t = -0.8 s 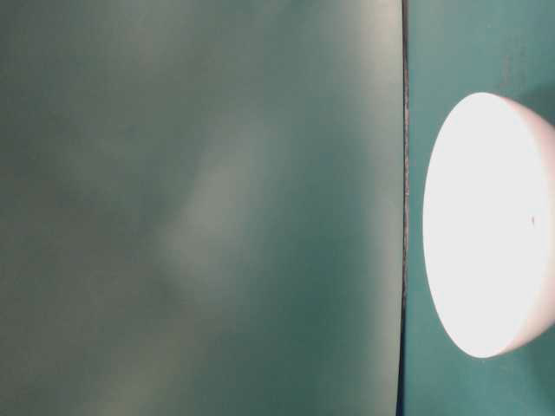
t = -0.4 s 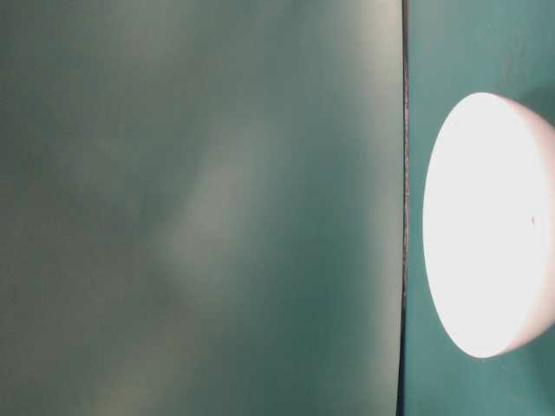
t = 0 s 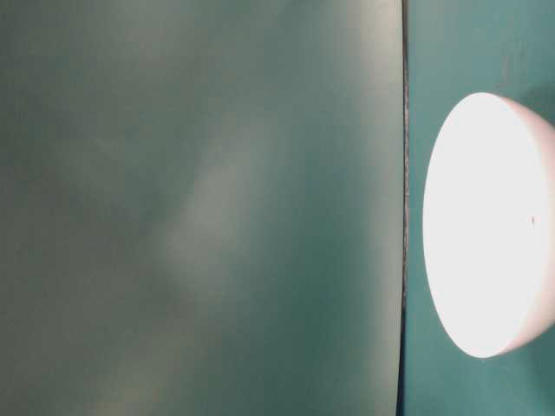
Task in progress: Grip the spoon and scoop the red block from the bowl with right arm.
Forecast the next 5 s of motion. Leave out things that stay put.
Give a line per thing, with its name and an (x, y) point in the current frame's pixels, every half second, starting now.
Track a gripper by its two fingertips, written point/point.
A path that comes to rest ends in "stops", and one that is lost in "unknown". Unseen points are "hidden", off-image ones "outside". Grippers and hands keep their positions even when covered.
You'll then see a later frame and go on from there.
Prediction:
pink plastic spoon: hidden hidden hidden hidden hidden hidden hidden hidden (553, 59) (391, 121) (334, 158)

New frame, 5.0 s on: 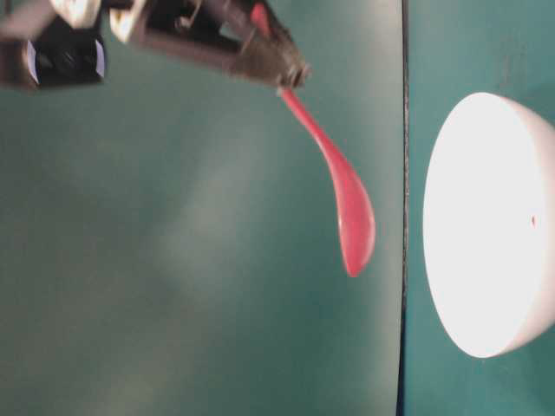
pink plastic spoon: (333, 159) (417, 133) (480, 128) (480, 173) (466, 222) (484, 204) (487, 153) (391, 136) (339, 132) (301, 131) (277, 130)
small red block: (545, 222) (545, 222) (542, 228) (515, 260) (493, 300) (516, 291) (506, 233) (395, 212) (339, 203) (301, 198) (277, 195)
white bowl: (496, 224) (496, 224) (496, 224) (497, 225) (496, 236) (494, 223) stops
black robot gripper: (300, 81)/(305, 71) (368, 79)/(372, 68) (426, 91)/(429, 79) (434, 136)/(438, 125) (424, 182)/(429, 171) (452, 165)/(456, 153) (451, 95)/(458, 85) (362, 65)/(370, 54) (312, 58)/(321, 48) (273, 58)/(282, 48) (249, 58)/(258, 49)

